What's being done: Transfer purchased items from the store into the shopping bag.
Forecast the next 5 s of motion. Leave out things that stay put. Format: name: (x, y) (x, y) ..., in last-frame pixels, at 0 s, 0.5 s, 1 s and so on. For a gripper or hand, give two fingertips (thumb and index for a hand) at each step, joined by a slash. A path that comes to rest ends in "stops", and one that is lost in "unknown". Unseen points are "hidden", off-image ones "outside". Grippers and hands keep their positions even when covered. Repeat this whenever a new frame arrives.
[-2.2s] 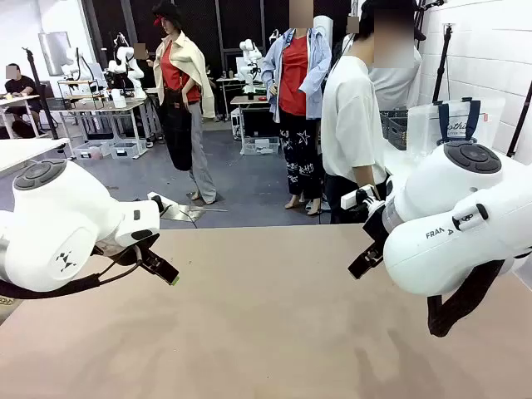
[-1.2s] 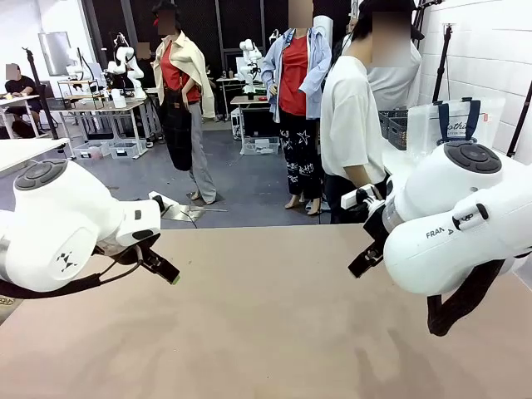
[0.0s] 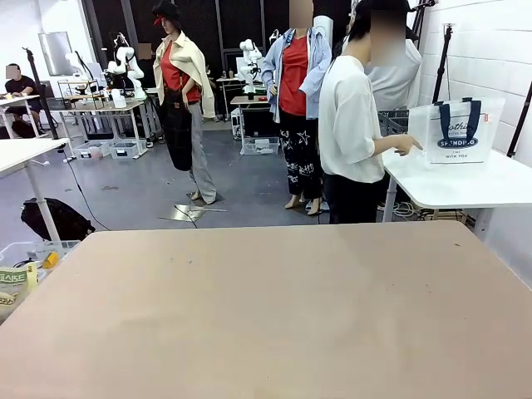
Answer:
translucent shopping bag with navy handles: (455, 131) (439, 127) (423, 122) (407, 118) (357, 140) (303, 158) (264, 166) (261, 197) (268, 218) (275, 238) (280, 254)
hand on the left: (413, 143)/(422, 150) (397, 141)/(406, 146) (380, 139)/(391, 143) (364, 136)/(375, 140) (313, 148)/(322, 154) (274, 155)/(278, 162) outside outside outside outside (243, 229)/(239, 238)
hand on the right: outside outside outside (358, 193)/(362, 199) (342, 197)/(345, 204) (337, 214)/(341, 219) (347, 222)/(351, 229) (344, 222)/(349, 230) (341, 223)/(346, 231) (337, 224)/(342, 232) (336, 224)/(341, 232)

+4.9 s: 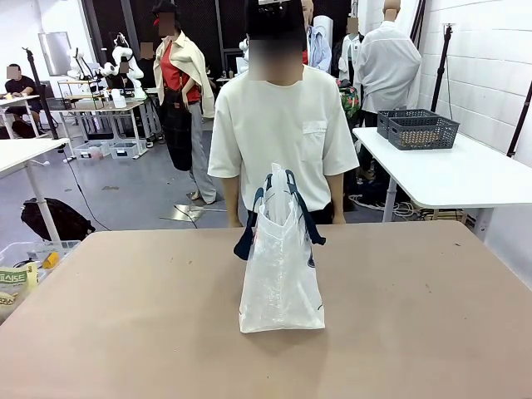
dark gray plastic basket: (422, 133) (422, 133) (422, 133) (422, 133) (422, 133) (422, 133) (422, 133) (422, 133) (422, 133) (414, 137) (407, 138)
brown spiral notebook: (421, 136) (421, 136) (421, 136) (421, 136) (421, 136) (421, 136) (421, 136) (421, 136) (421, 136) (413, 140) (406, 141)
hand on the left: (242, 230)/(237, 239) (244, 229)/(240, 237) (248, 228)/(244, 237) outside (368, 184)/(370, 191) (384, 162)/(385, 168) outside outside (416, 125)/(435, 136) (406, 130)/(424, 141) (398, 130)/(416, 140)
hand on the right: (334, 224)/(339, 233) (336, 224)/(342, 232) (338, 221)/(344, 228) (342, 212)/(345, 220) outside outside outside outside outside outside outside
robot's left gripper: outside outside (76, 167)/(44, 165) (183, 158)/(158, 160) (184, 158)/(158, 160) (199, 146)/(173, 148) (246, 129)/(222, 134) (272, 155)/(246, 160) (276, 171)/(250, 176) (279, 178)/(253, 182) (280, 180)/(254, 184)
robot's right gripper: outside outside outside (477, 158)/(439, 164) (479, 156)/(440, 163) (472, 150)/(434, 157) (412, 120)/(377, 127) (346, 145)/(313, 147) (332, 171)/(298, 173) (319, 186)/(285, 187) (311, 193)/(277, 195)

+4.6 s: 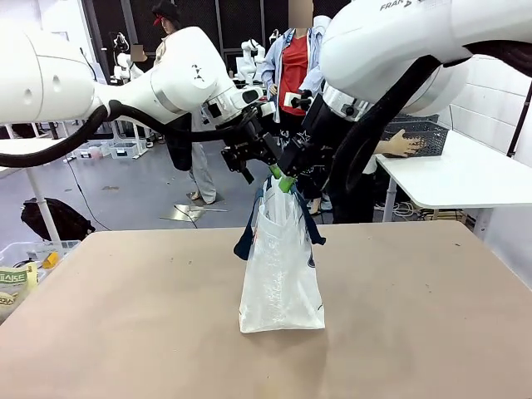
translucent shopping bag with navy handles: (280, 254) (280, 254) (280, 252) (277, 240) (274, 228) (268, 225) (256, 235) stops
dark gray plastic basket: (412, 138) (406, 138) (398, 140) (387, 153) (376, 166) (369, 180) (366, 195) (366, 211) (369, 222) (373, 233) (377, 244)
brown spiral notebook: (411, 141) (405, 140) (397, 142) (385, 154) (374, 166) (366, 180) (362, 195) (361, 212) (364, 223) (367, 234) (371, 245)
hand on the left: (404, 131)/(422, 142) (397, 130)/(414, 139) (391, 129)/(408, 137) outside outside outside outside outside outside outside (327, 233)/(323, 243)
hand on the right: outside outside outside outside outside outside (392, 161)/(399, 170) (387, 167)/(391, 175) (390, 177)/(395, 185) (394, 188)/(400, 194) (397, 198)/(404, 203)
robot's left gripper: (279, 179)/(253, 183) (280, 179)/(254, 184) (278, 184)/(256, 188) (272, 189)/(262, 191) (257, 184)/(256, 184) (215, 170)/(214, 170) (210, 181)/(209, 181) stops
robot's right gripper: (317, 188)/(283, 189) (309, 195)/(275, 196) (310, 196)/(281, 198) (301, 199)/(290, 200) (306, 194)/(305, 195) (324, 178)/(323, 178) (310, 194)/(310, 194) stops

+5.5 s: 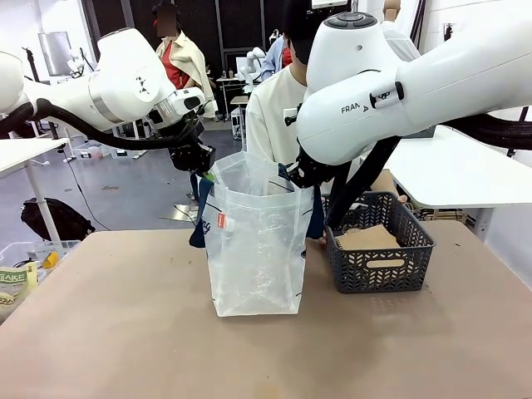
black-handled scissors: (343, 248) (343, 248) (343, 248) (343, 248) (346, 249) (350, 252) (271, 165) (269, 224) (268, 284) stops
brown spiral notebook: (371, 245) (371, 245) (371, 245) (371, 245) (371, 245) (371, 245) (371, 245) (371, 245) (371, 245) (374, 244) (379, 209)
hand on the left: (327, 233)/(323, 243) (327, 227)/(324, 236) (330, 196)/(325, 204) (345, 227)/(336, 232) (357, 244)/(347, 249) (361, 240)/(353, 249) (273, 164)/(263, 170) outside outside (364, 234)/(349, 246) (366, 232)/(351, 243)

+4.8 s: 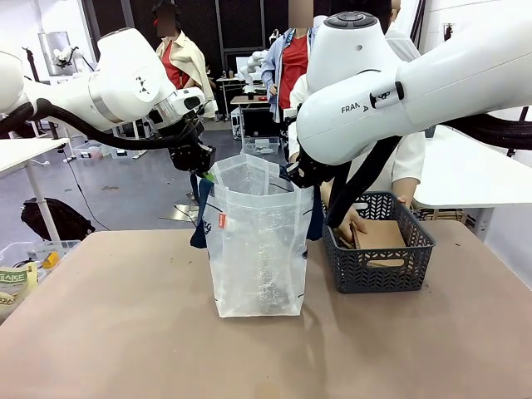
brown spiral notebook: (380, 241) (377, 160) (321, 170) (265, 180) (254, 213) (256, 251) (256, 267) stops
yellow utility knife: hidden (387, 268) (387, 268) (387, 268) (387, 268) (387, 268) (387, 268) (387, 268) (385, 262) (382, 253) (379, 244)
black stapler: hidden (377, 244) (377, 244) (377, 244) (377, 244) (377, 244) (382, 248) (387, 249) (387, 245) (383, 238) (380, 230)
yellow pencils: (359, 251) (359, 251) (359, 251) (359, 251) (359, 251) (359, 251) (361, 251) (363, 251) (362, 246) (361, 239) (359, 231)
hand on the left: (366, 232)/(351, 243) outside outside (277, 153)/(268, 157) (315, 182)/(302, 190) (362, 218)/(345, 232) (405, 242)/(382, 256) (400, 243)/(383, 257) (394, 237)/(379, 253) (386, 225)/(373, 245) (378, 214)/(367, 238)

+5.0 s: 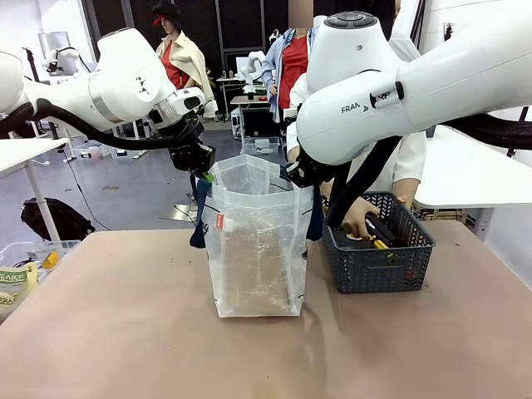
yellow utility knife: (379, 244) (389, 210) hidden hidden (272, 168) (262, 243) (244, 282) (237, 298) stops
black stapler: (380, 230) (390, 205) hidden hidden (266, 164) (258, 193) hidden hidden hidden hidden hidden
yellow pencils: (359, 231) hidden hidden (275, 142) (249, 142) (240, 178) hidden hidden hidden hidden hidden
hand on the left: (378, 214)/(367, 238) (387, 194)/(379, 216) (368, 169)/(360, 180) (295, 144)/(285, 153) (278, 156)/(256, 158) (270, 193)/(244, 194) outside outside (360, 234)/(351, 249) (362, 236)/(355, 249) (365, 238)/(360, 250)

